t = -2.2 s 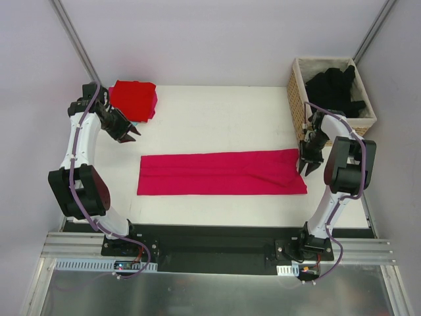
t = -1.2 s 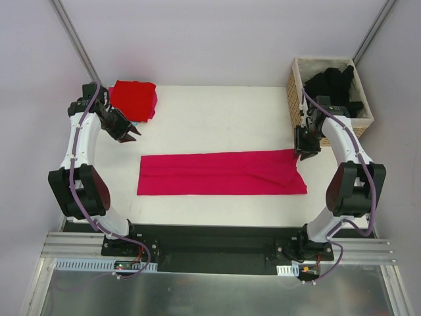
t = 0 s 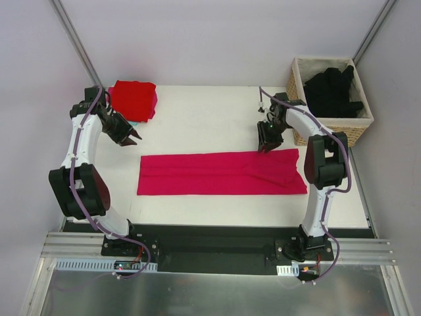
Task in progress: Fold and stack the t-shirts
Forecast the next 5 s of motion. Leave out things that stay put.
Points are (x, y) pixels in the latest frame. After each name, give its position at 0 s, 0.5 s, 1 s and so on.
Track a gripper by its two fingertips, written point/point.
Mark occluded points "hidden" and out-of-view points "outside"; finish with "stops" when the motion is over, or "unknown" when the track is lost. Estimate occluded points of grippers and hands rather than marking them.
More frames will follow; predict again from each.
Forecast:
magenta t-shirt: (224, 173) (224, 173) (224, 173) (224, 173) (224, 173) (225, 175) (229, 181) stops
robot's left gripper: (136, 142)/(140, 138) (136, 142)/(140, 138) (136, 142)/(140, 138) (135, 142)/(139, 138) (134, 139)/(138, 135) (135, 134)/(139, 130) stops
robot's right gripper: (260, 152)/(265, 152) (259, 150)/(264, 150) (257, 153)/(262, 153) (260, 154)/(260, 154) (264, 163)/(264, 163) (258, 182)/(258, 182) (251, 206)/(257, 206) (275, 185)/(283, 185) (294, 180)/(302, 181) (293, 178)/(299, 179) (296, 172)/(296, 172)

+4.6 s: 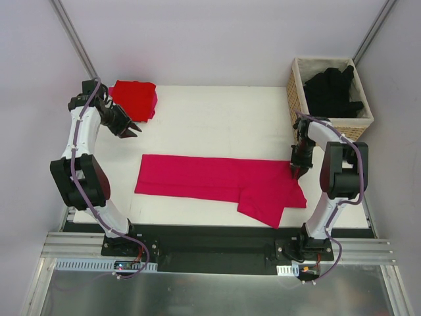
robot's left gripper: (137, 134)/(140, 130) (136, 134)/(139, 131) (136, 134)/(139, 130) (136, 135)/(139, 131) (137, 135)/(141, 130) (163, 159)/(167, 158) (159, 173)/(159, 173) (164, 170)/(164, 170) (172, 175)/(173, 175) (168, 195)/(168, 195) (171, 184)/(171, 183)
robot's right gripper: (294, 178)/(297, 179) (296, 170)/(296, 170) (299, 168)/(299, 168) (300, 179)/(301, 179) (306, 162)/(311, 163) (277, 167)/(279, 167) (277, 184)/(277, 184) (285, 184)/(285, 184) (279, 171)/(279, 171) (262, 141)/(262, 141) (282, 124)/(282, 124)

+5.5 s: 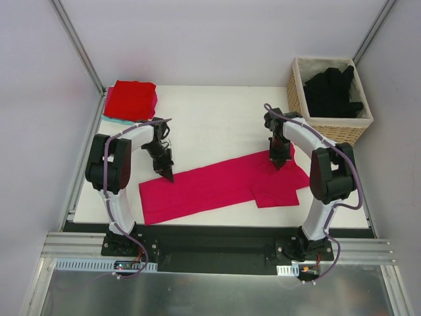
magenta t-shirt: (228, 186) (228, 185) (227, 182) (225, 174) (222, 167) (225, 155) (224, 150) (222, 150) (221, 152) (223, 152) (227, 151)
robot's left gripper: (173, 181)/(174, 181) (173, 182)/(174, 182) (175, 186)/(175, 186) (176, 187)/(176, 187) (194, 190)/(194, 190) (199, 191)/(200, 191) (205, 190)/(205, 190) (202, 193)/(202, 193) (193, 202)/(194, 202) (204, 196)/(205, 196) (209, 199)/(209, 199)
robot's right gripper: (279, 169)/(279, 169) (274, 172)/(274, 172) (272, 163)/(272, 163) (259, 138)/(259, 138) (245, 127)/(245, 127) (233, 110)/(233, 110) (226, 103)/(226, 103) (224, 106)/(224, 106) (223, 108)/(223, 108) (223, 109)/(223, 109) (227, 106)/(227, 106)

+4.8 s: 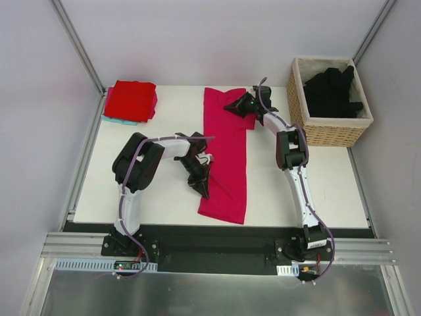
robot's left gripper: (208, 198)/(209, 198) (208, 200)/(209, 200) (205, 201)/(205, 200) (204, 196)/(211, 195) (214, 151)/(220, 152) (161, 136)/(168, 135) (170, 172)/(175, 171) (172, 181)/(176, 180) stops
robot's right gripper: (225, 108)/(225, 108) (229, 105)/(229, 105) (231, 103)/(231, 103) (234, 101)/(234, 101) (234, 84)/(234, 84) (250, 141)/(253, 142) (256, 194)/(261, 195) (241, 201)/(246, 202) (231, 207)/(234, 208) (239, 209)/(239, 209) (241, 204)/(250, 204)

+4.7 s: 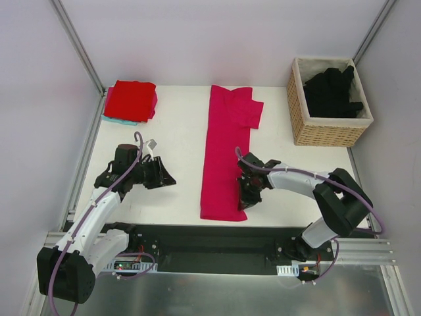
robot's left gripper: (171, 182)/(175, 181) (173, 185)/(177, 184) (181, 199)/(185, 198) (190, 210)/(193, 209) (195, 209)/(198, 209) (197, 209)/(200, 209) (198, 208)/(201, 208) (201, 211)/(205, 210) (199, 213)/(203, 213) (198, 214)/(202, 213) (201, 213)/(204, 213)
robot's right gripper: (240, 209)/(240, 209) (249, 198)/(260, 198) (254, 210)/(262, 211) (250, 217)/(255, 218) (246, 220)/(252, 221) (242, 216)/(247, 217) (241, 217)/(246, 217) (239, 215)/(244, 215) stops

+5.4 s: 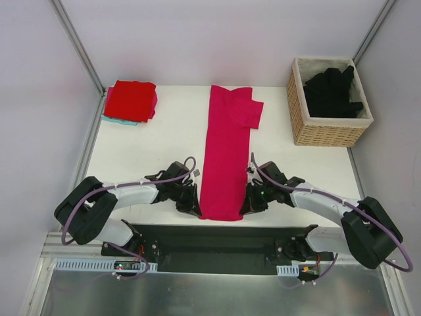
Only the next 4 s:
magenta t-shirt: (229, 150) (228, 155) (228, 154) (229, 154) (231, 147) (231, 144) (232, 142) stops
robot's left gripper: (201, 215)/(201, 215) (198, 217)/(198, 217) (196, 220)/(196, 220) (207, 204)/(208, 204) (212, 184)/(212, 184) (213, 166)/(214, 166) (215, 157)/(215, 157) (212, 150)/(213, 150) (212, 150)/(213, 150)
robot's right gripper: (240, 214)/(240, 214) (243, 219)/(243, 219) (247, 227)/(247, 227) (242, 212)/(242, 212) (251, 175)/(251, 175) (247, 166)/(247, 166) (250, 153)/(250, 153) (248, 148)/(248, 148) (248, 147)/(248, 147)

